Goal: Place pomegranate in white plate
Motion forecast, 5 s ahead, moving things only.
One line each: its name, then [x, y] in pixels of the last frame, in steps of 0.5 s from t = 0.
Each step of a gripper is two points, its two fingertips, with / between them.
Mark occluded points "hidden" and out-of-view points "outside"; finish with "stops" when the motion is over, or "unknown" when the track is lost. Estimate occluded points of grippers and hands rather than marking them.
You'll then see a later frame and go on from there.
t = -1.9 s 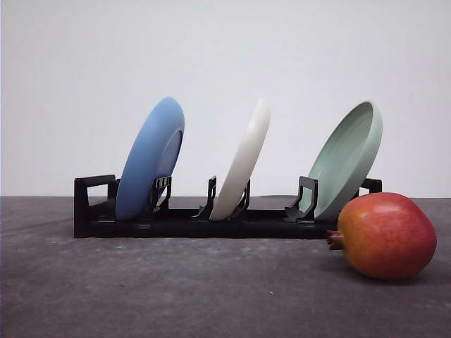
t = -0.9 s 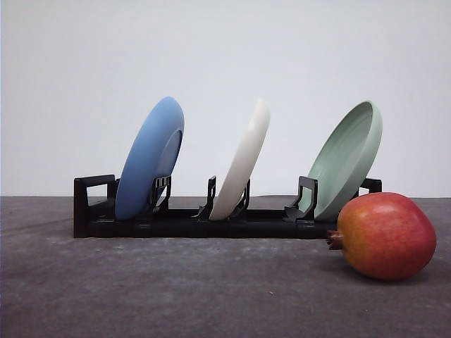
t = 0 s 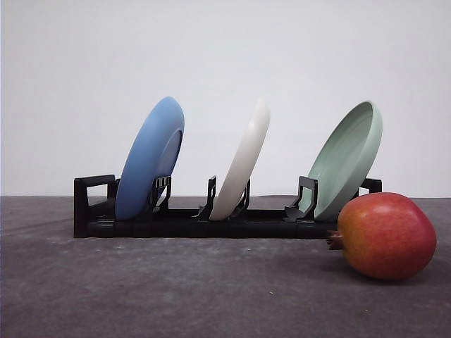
white plate: [242, 159] [242, 159] [242, 159] [242, 159] [242, 159] [242, 159] [239, 133] [233, 68] [208, 82] [170, 148] [140, 208]
left gripper: outside outside outside [235, 67]/[287, 28] [241, 82]/[283, 55] [251, 107]/[277, 99] [256, 123]/[273, 125] outside outside outside [154, 192]/[172, 209]

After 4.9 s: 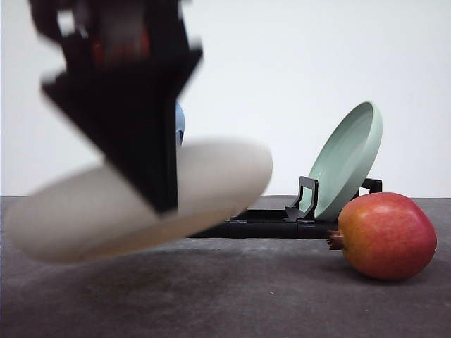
white plate: [139, 201] [144, 236] [150, 271] [152, 284] stops
red pomegranate: [385, 236] [385, 236] [385, 236] [385, 236] [385, 236] [385, 236] [385, 236] [329, 197] [230, 177] [166, 235] [153, 245]
left gripper: [155, 197]/[167, 213] [151, 169]/[190, 194] [147, 141]/[213, 175] outside outside outside outside outside outside outside outside
right gripper: outside outside outside outside [349, 155]/[428, 187] [343, 213]/[421, 230] [339, 230]/[415, 240] [285, 192]/[359, 205] [186, 170]/[264, 186] [112, 230]/[205, 240] [98, 241]/[199, 258]

